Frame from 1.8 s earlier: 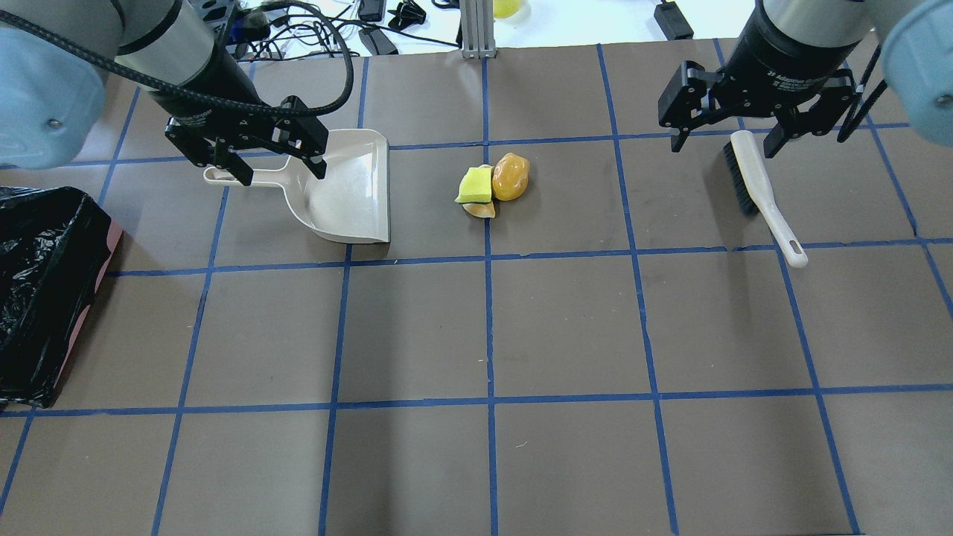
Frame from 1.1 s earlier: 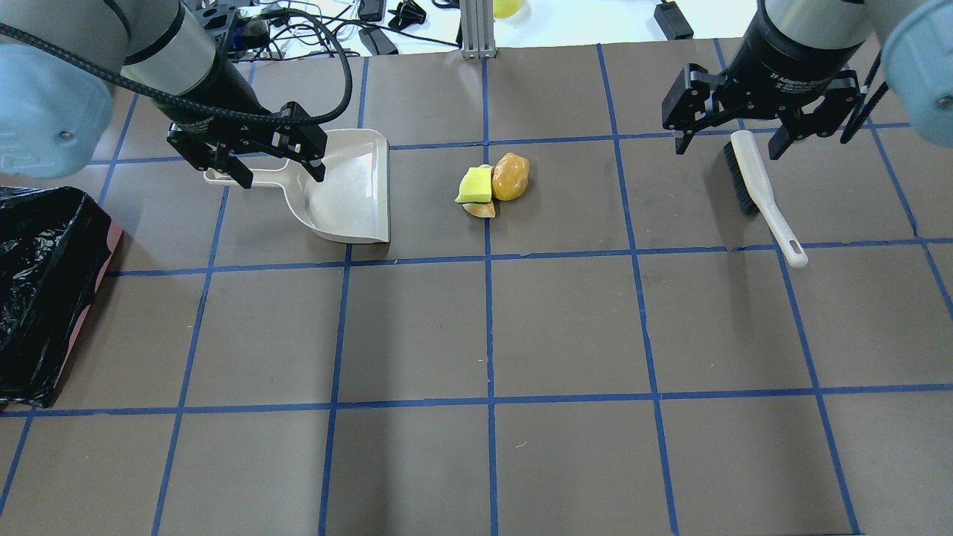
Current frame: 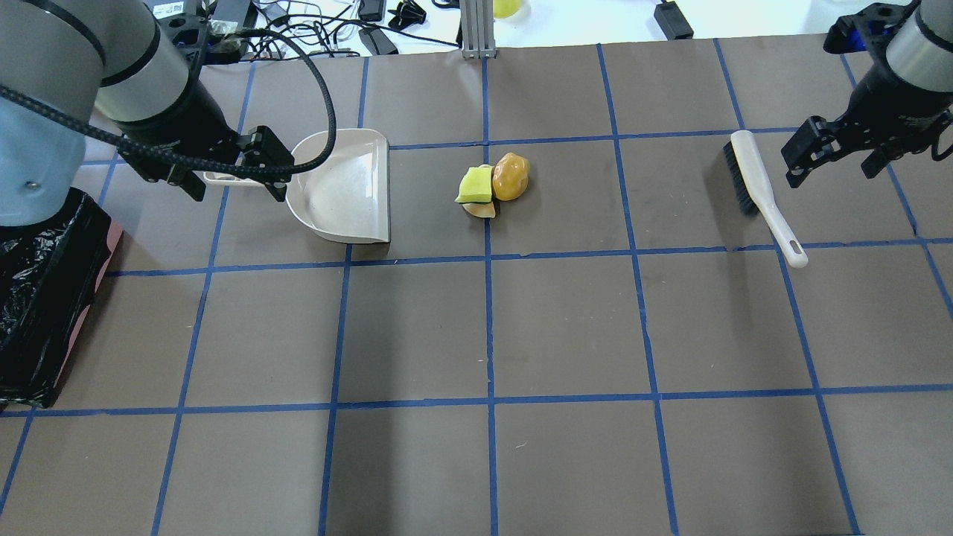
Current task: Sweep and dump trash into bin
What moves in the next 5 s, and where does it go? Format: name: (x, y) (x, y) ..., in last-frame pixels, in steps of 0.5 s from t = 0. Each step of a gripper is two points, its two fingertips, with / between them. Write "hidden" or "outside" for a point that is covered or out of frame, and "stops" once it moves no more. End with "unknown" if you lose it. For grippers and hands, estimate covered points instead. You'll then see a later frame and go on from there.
white brush with black bristles: (759, 191) (759, 191) (759, 191) (759, 191) (759, 191) (759, 191) (759, 191) (762, 191) (728, 183) (695, 176) (656, 178)
robot's left gripper: (208, 196)/(282, 196) (207, 194)/(280, 198) (188, 169)/(244, 193) (187, 145)/(215, 186) (213, 131)/(218, 177) (233, 140)/(225, 184) (244, 148)/(235, 190) (248, 156)/(241, 196) (251, 163)/(245, 202) (251, 171)/(247, 198) (255, 176)/(253, 191)
robot's right gripper: (793, 181)/(863, 173) (780, 200)/(840, 192) (774, 220)/(831, 212) (771, 240)/(826, 236) (770, 244)/(821, 241) (770, 249)/(813, 247) (774, 250)/(806, 249) (779, 250)/(796, 250) (775, 244)/(791, 243) (723, 235)/(738, 235) (646, 237)/(662, 239)

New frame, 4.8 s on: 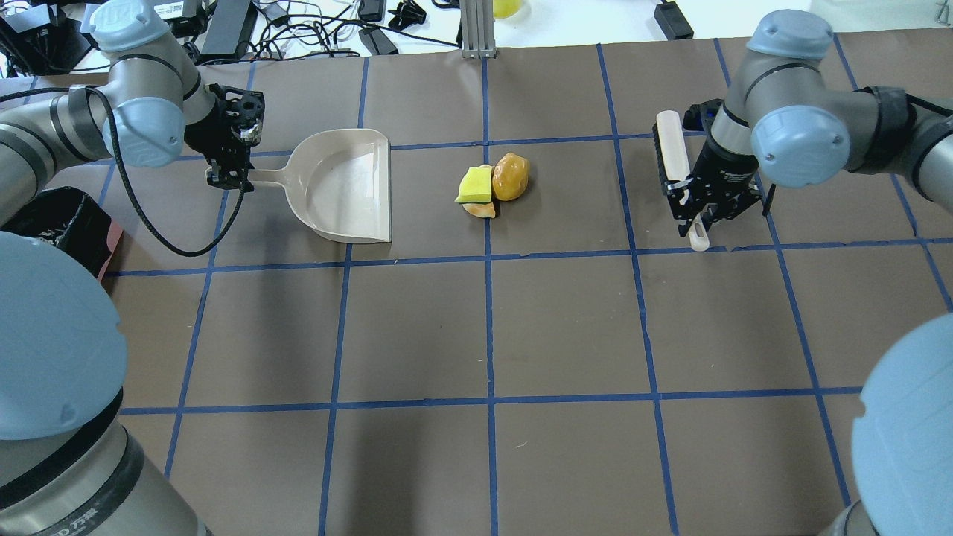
white brush with black bristles: (677, 173) (632, 183) (588, 194) (543, 205) (496, 199) (447, 199) (407, 201) (370, 203) (354, 201) (387, 190) (484, 166)
yellow sponge: (475, 185) (475, 185) (475, 185) (475, 185) (456, 189) (420, 189) hidden hidden hidden hidden (332, 183)
orange-brown potato: (511, 176) (510, 176) (510, 176) (509, 176) (479, 168) hidden hidden hidden hidden hidden (348, 143)
small bread piece: (479, 208) (479, 208) (479, 208) (479, 208) (451, 197) hidden hidden hidden hidden hidden (347, 201)
robot's right gripper: (684, 233)/(700, 233) (612, 245)/(628, 247) (565, 260)/(581, 262) (536, 264)/(551, 265) (488, 255)/(504, 257) (442, 255)/(457, 258) (397, 256)/(412, 259) (359, 257)/(374, 262) (334, 257)/(349, 262) (363, 249)/(378, 253) (454, 230)/(470, 234)

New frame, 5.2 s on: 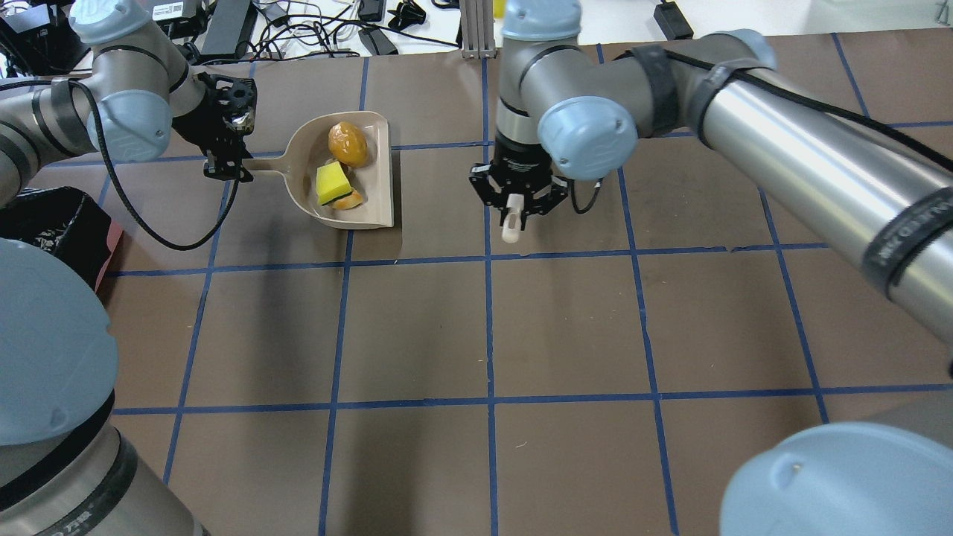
beige dustpan: (331, 170) (253, 175) (176, 180) (39, 213) hidden hidden hidden hidden hidden hidden hidden
white brush with black bristles: (518, 158) (604, 161) (690, 164) (735, 171) (757, 179) (762, 184) (762, 189) stops
yellow sponge: (332, 183) (250, 190) (168, 198) (17, 229) hidden hidden hidden hidden hidden hidden hidden
orange-brown potato: (348, 143) (273, 148) (198, 154) (51, 181) hidden hidden hidden hidden hidden hidden (42, 274)
small bread piece: (347, 201) (268, 210) (189, 218) (32, 257) hidden hidden hidden hidden hidden hidden hidden
robot's left gripper: (249, 167)/(248, 182) (194, 163)/(192, 178) (90, 170)/(85, 188) outside outside outside outside outside outside outside outside
robot's right gripper: (501, 223)/(518, 226) (616, 215)/(633, 217) (705, 221)/(722, 222) (748, 232)/(764, 232) (773, 238)/(789, 238) (778, 246)/(794, 246) (776, 247)/(792, 248) (774, 249)/(790, 249) (768, 245)/(798, 245) (779, 209)/(837, 209) (793, 152)/(868, 153)

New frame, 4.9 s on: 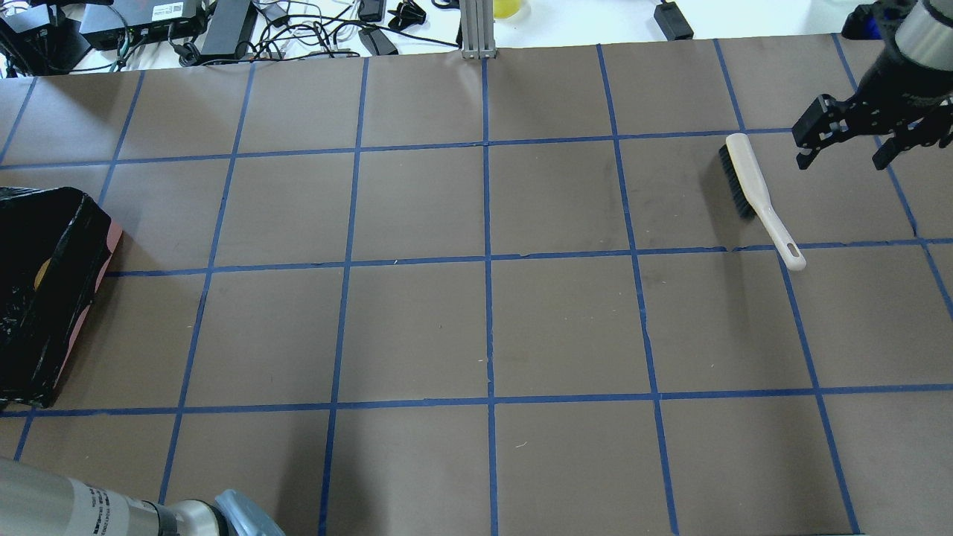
beige dustpan: hidden hidden hidden hidden hidden (3, 201) (34, 192) (129, 158) (228, 150) (305, 150) (334, 150)
robot's left gripper: outside outside outside outside outside outside outside (13, 129)/(5, 149) (131, 133)/(126, 151) (212, 138)/(208, 155) (249, 135)/(246, 151)
robot's right gripper: (800, 163)/(871, 164) (707, 152)/(785, 151) (676, 168)/(754, 163) (673, 170)/(751, 166) (673, 172)/(750, 167) (673, 172)/(750, 167) (674, 172)/(753, 168) (672, 173)/(749, 169) (672, 172)/(750, 168) (673, 183)/(750, 179) (673, 186)/(750, 182)

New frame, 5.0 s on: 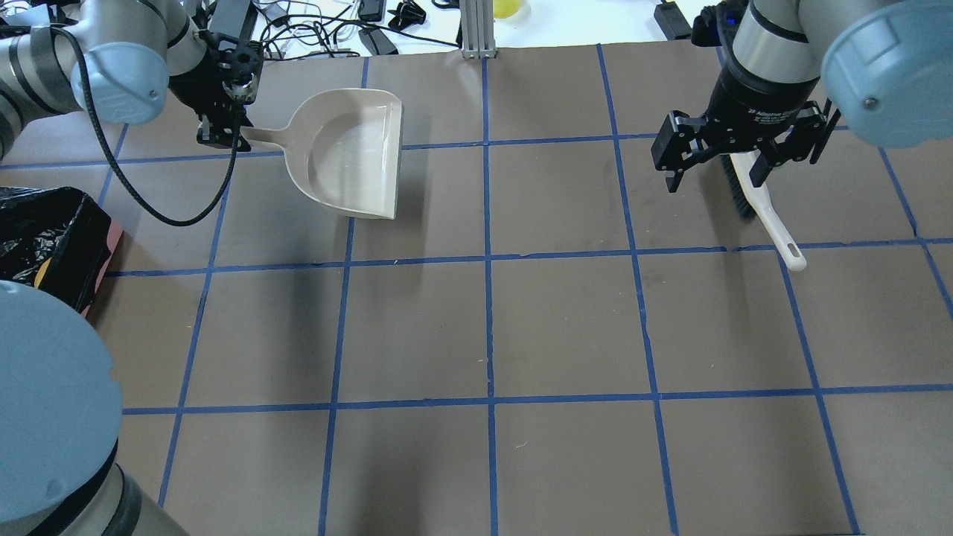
beige dustpan: (337, 150) (345, 159) (354, 168) (352, 175) (349, 180) stops
robot's left gripper: (250, 135)/(247, 151) (260, 135)/(257, 151) (276, 149)/(272, 163) (272, 152)/(267, 167) (270, 155)/(264, 170) (269, 158)/(263, 173) (269, 156)/(262, 176) (263, 145)/(256, 172) (247, 127)/(253, 156) (212, 121)/(239, 150) (189, 126)/(246, 148)
robot's right gripper: (673, 186)/(750, 182) (673, 186)/(750, 182) (673, 186)/(750, 182) (673, 186)/(750, 182) (673, 187)/(750, 183) (673, 186)/(750, 182) (676, 170)/(755, 168) (679, 175)/(760, 175) (680, 181)/(761, 182) (682, 197)/(768, 202) (677, 195)/(761, 198)

